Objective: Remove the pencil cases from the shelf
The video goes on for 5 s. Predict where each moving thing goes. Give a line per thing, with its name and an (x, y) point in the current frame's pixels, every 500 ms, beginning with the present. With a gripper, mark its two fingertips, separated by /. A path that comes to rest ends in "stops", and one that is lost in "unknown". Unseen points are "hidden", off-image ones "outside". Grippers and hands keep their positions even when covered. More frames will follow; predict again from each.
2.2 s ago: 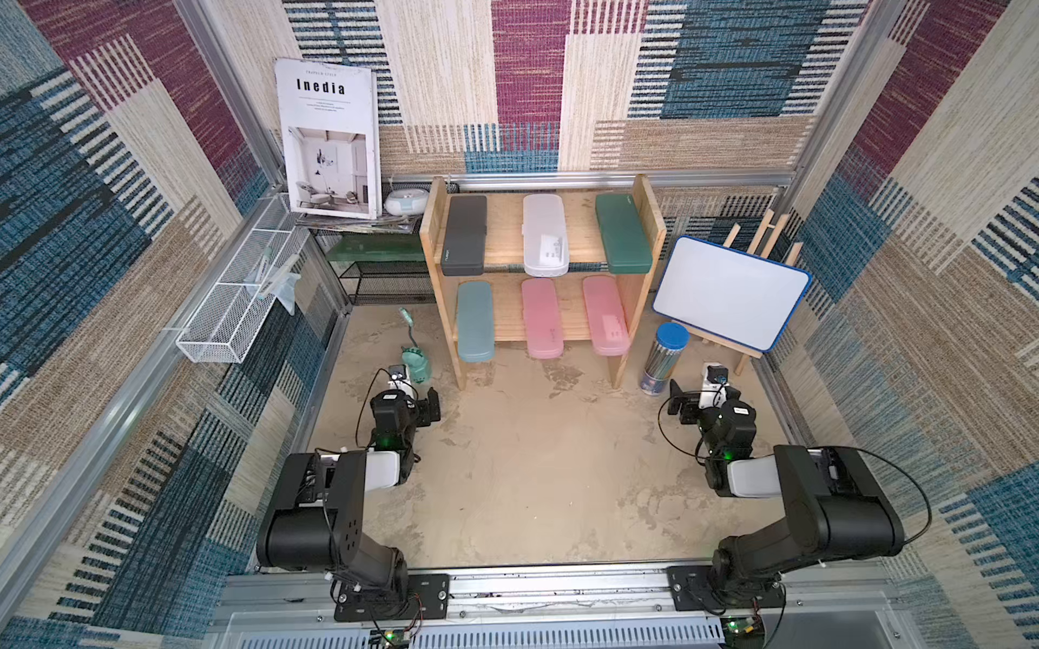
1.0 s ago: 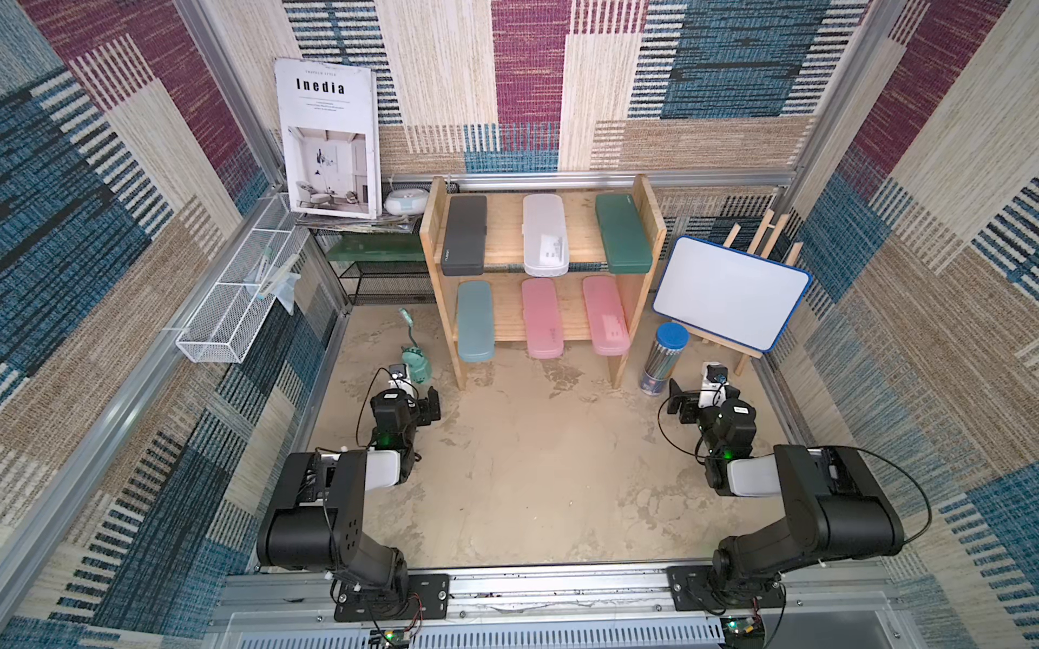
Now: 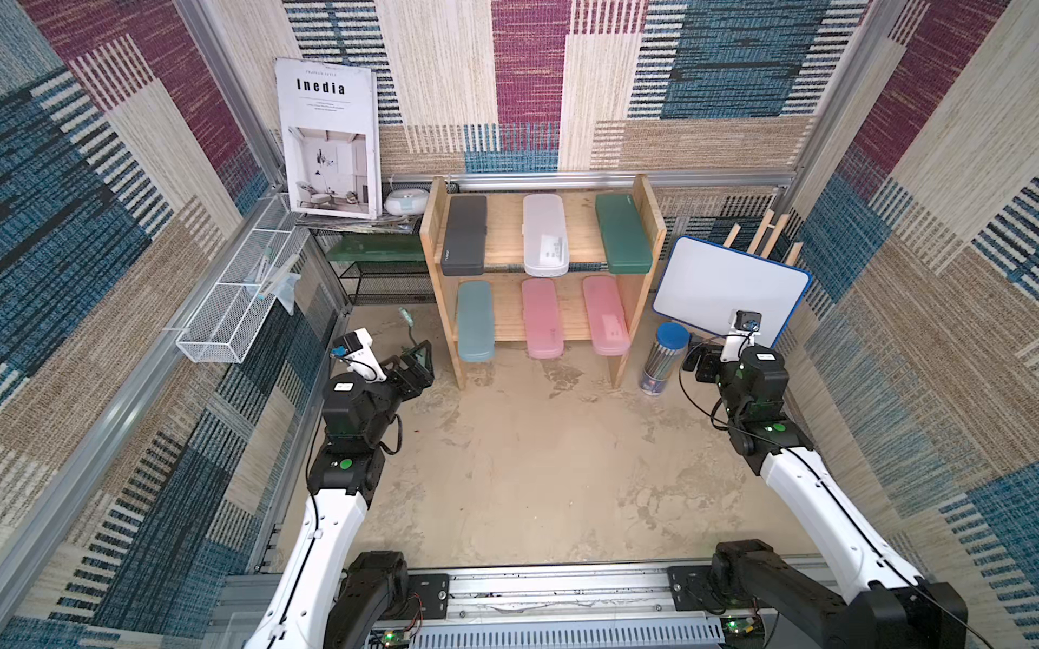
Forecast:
light blue pencil case: (476, 321) (476, 321) (477, 318) (482, 360) (477, 390) (475, 388) (484, 390) (548, 427) (633, 472) (655, 465) (653, 471)
robot's left gripper: (400, 358)/(430, 344) (460, 368)/(471, 344) (475, 349)/(477, 345) (474, 415)/(481, 414) (463, 432)/(471, 434) (461, 431)/(469, 433) (461, 433)/(470, 435) (437, 426)/(474, 430) (441, 428)/(479, 430) stops
robot's right gripper: (694, 335)/(743, 341) (695, 342)/(744, 349) (700, 344)/(739, 350) (639, 364)/(679, 363) (517, 371)/(548, 368) (470, 383)/(502, 380) (458, 390)/(482, 388) (523, 428)/(553, 420) (618, 474)/(653, 474) (638, 465)/(671, 465) (632, 469)/(673, 468)

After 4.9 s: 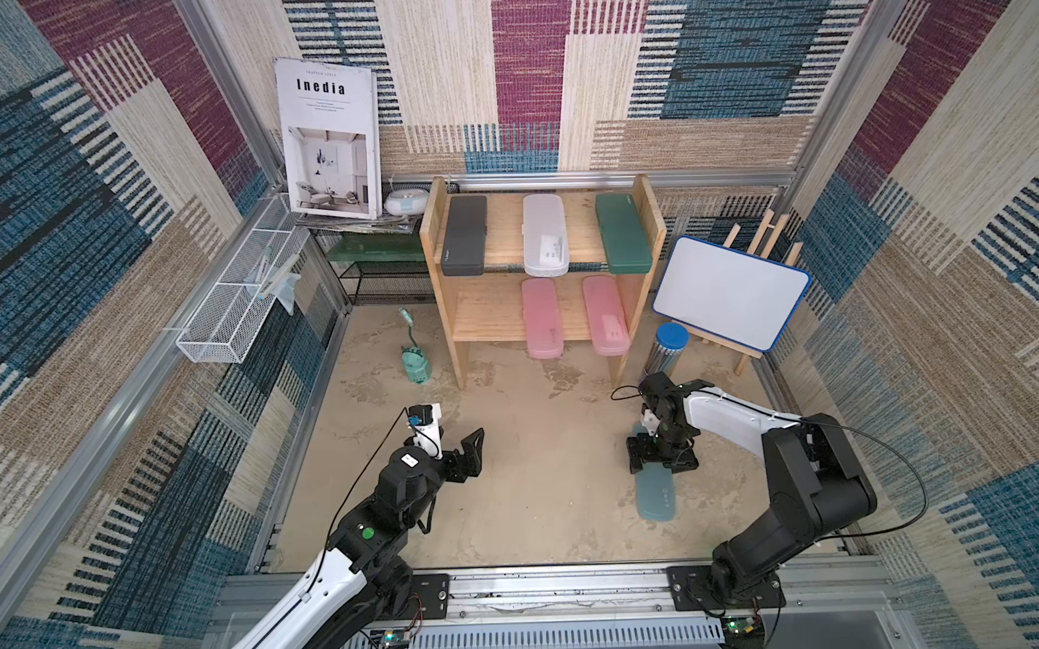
pink pencil case: (542, 318) (542, 318) (542, 318) (542, 317) (530, 335) (514, 383) (498, 389) (502, 391) (554, 420) (598, 466) (606, 476)
robot's left gripper: (443, 429)/(483, 432) (488, 396)/(523, 391) (531, 357)/(557, 342) (539, 344)/(548, 339) (532, 361)/(539, 357) (509, 418)/(516, 418) (497, 423)/(504, 423) (495, 423)/(506, 423) (458, 415)/(495, 410) (462, 421)/(501, 415) (460, 424)/(500, 418)
robot's right gripper: (632, 472)/(671, 471) (641, 411)/(684, 414) (644, 383)/(687, 385) (642, 382)/(686, 382) (634, 382)/(673, 381) (546, 377)/(578, 369) (489, 378)/(522, 370) (482, 393)/(505, 387) (546, 435)/(577, 429) (588, 470)/(621, 470) (587, 475)/(622, 474)

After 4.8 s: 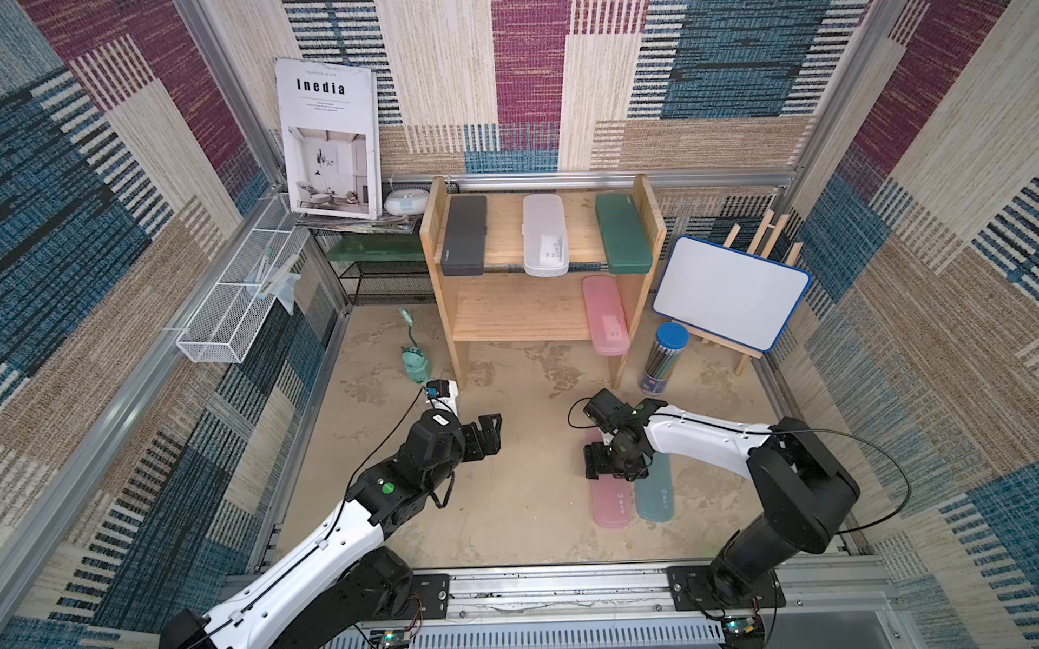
pink pencil case with label: (606, 315) (606, 315) (606, 315) (606, 315) (606, 315) (596, 316) (569, 364) (541, 377) (533, 380) (540, 384) (556, 431)
robot's left gripper: (460, 423)/(500, 417) (465, 417)/(504, 411) (539, 369)/(567, 356) (599, 355)/(618, 339) (603, 353)/(613, 344) (599, 355)/(605, 351) (562, 416)/(570, 416) (530, 426)/(539, 426) (525, 428)/(534, 428) (506, 422)/(543, 422) (451, 416)/(496, 409)
robot's right gripper: (589, 476)/(621, 475) (577, 450)/(618, 448) (618, 378)/(663, 381) (638, 366)/(684, 371) (638, 367)/(685, 371) (635, 369)/(681, 372) (584, 366)/(618, 368) (528, 369)/(562, 370) (517, 384)/(549, 385) (525, 385)/(551, 386) (554, 449)/(586, 448)

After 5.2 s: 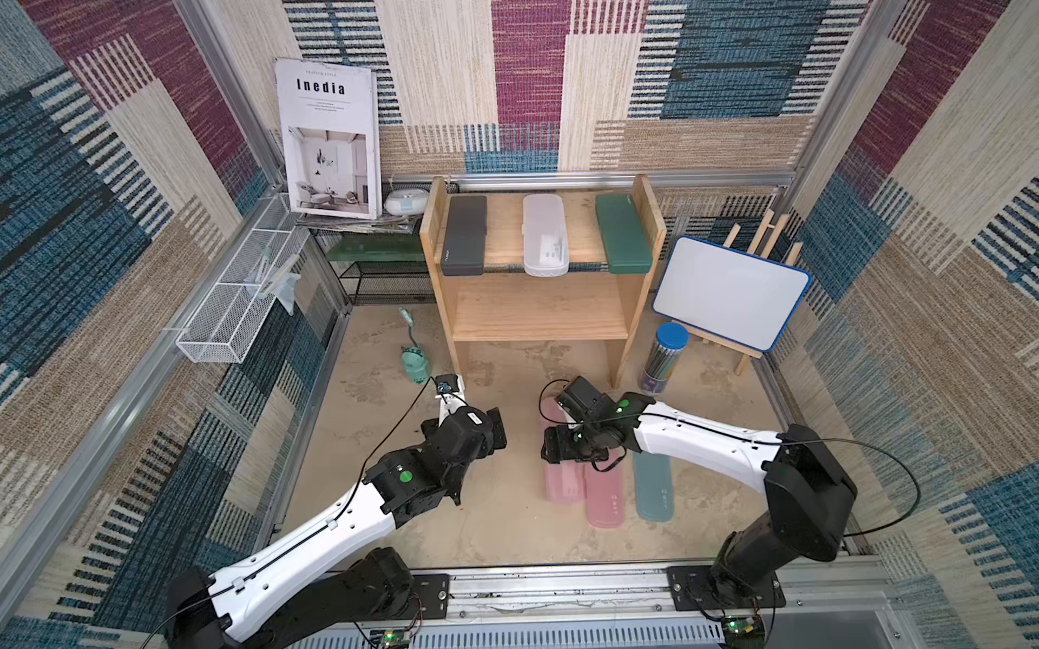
pink pencil case with label: (562, 449) (556, 471) stops
dark gray pencil case: (464, 234) (464, 234) (464, 234) (464, 234) (464, 234) (463, 231) (460, 225) (470, 275) (454, 315) (440, 323) (445, 357)
robot's left gripper: (452, 418)/(497, 411) (451, 423)/(496, 415) (460, 389)/(502, 377) (457, 304)/(476, 284) (452, 286)/(466, 259) (452, 274)/(462, 254) (448, 267)/(452, 259) (447, 323)/(457, 322) (425, 366)/(437, 370) (418, 374)/(431, 378) (405, 374)/(434, 381)
robot's right gripper: (544, 455)/(576, 454) (536, 472)/(575, 470) (537, 423)/(578, 417) (578, 381)/(621, 380) (580, 379)/(623, 377) (580, 377)/(622, 375) (579, 380)/(620, 378) (571, 339)/(607, 335) (468, 328)/(499, 321) (414, 318)/(450, 314) (419, 332)/(452, 328)

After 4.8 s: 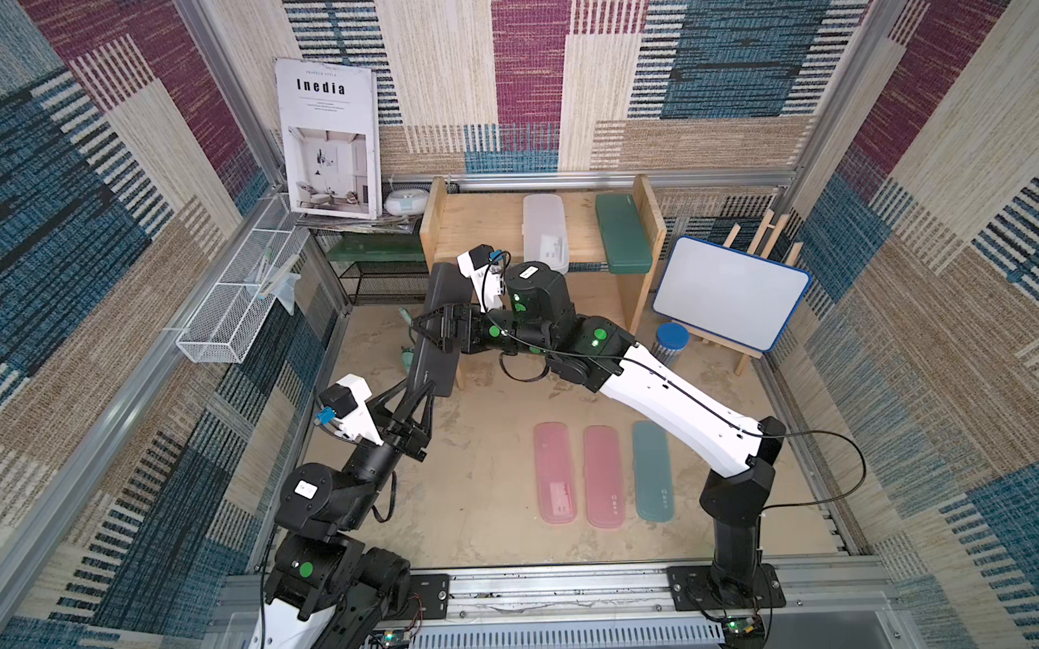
dark gray pencil case: (440, 329) (451, 389) (506, 472) (514, 492) (516, 485) stops
translucent white pencil case: (545, 234) (545, 234) (545, 234) (545, 234) (545, 234) (545, 234) (545, 234) (545, 234) (545, 230) (514, 279) (488, 315)
robot's left gripper: (415, 377)/(434, 382) (396, 374)/(431, 377) (387, 372)/(427, 369) (395, 380)/(434, 376) (397, 384)/(436, 379) (437, 357)/(467, 347) (504, 281)/(520, 263) (536, 264)/(547, 247) (537, 262)/(541, 256) (502, 314)/(509, 312) (470, 364)/(479, 365)
robot's right gripper: (412, 324)/(446, 321) (444, 359)/(471, 354) (496, 452)/(523, 443) (489, 465)/(516, 459) (489, 443)/(526, 435) (534, 417)/(574, 406) (583, 379)/(628, 374) (595, 377)/(640, 374) (597, 378)/(642, 375) (575, 354)/(615, 350) (496, 325)/(531, 319)

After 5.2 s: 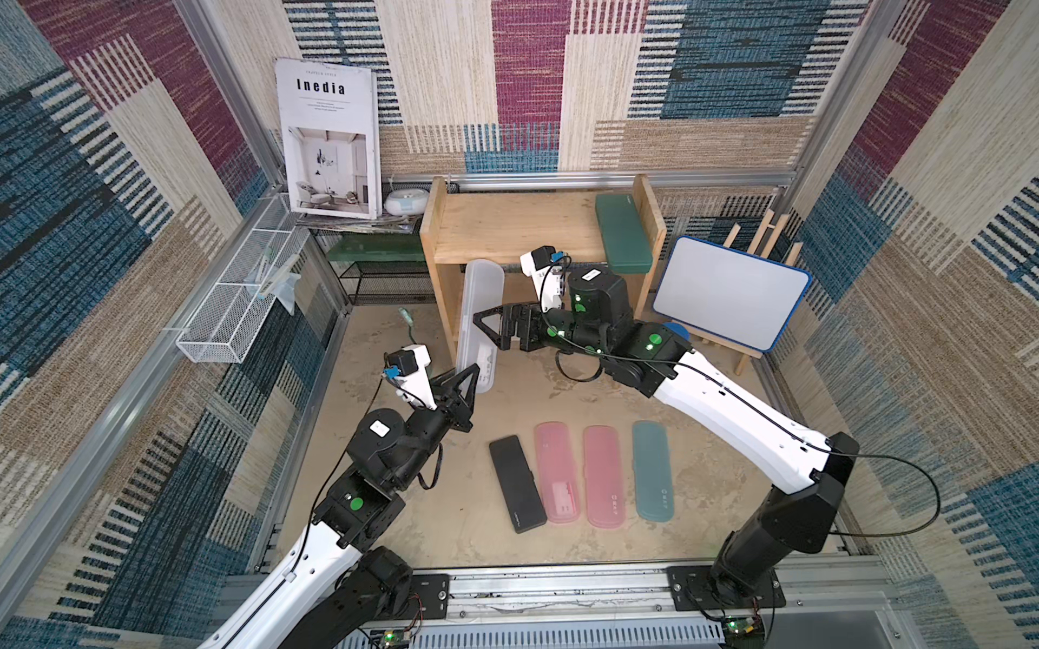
translucent white pencil case: (479, 326) (474, 327) (484, 371) (494, 450) (460, 464) (454, 466) stops
robot's left gripper: (468, 366)/(477, 367) (465, 368)/(474, 369) (421, 373)/(463, 370) (369, 387)/(421, 371) (374, 402)/(424, 385) (378, 404)/(427, 387) (380, 400)/(429, 383) (387, 398)/(436, 381) stops
robot's right gripper: (474, 319)/(509, 314) (452, 326)/(487, 320) (464, 356)/(494, 350) (458, 451)/(487, 445) (435, 463)/(466, 459) (431, 461)/(468, 459) (432, 430)/(473, 425) (495, 468)/(535, 454) (490, 476)/(530, 462) (494, 469)/(522, 461) (489, 460)/(523, 457)

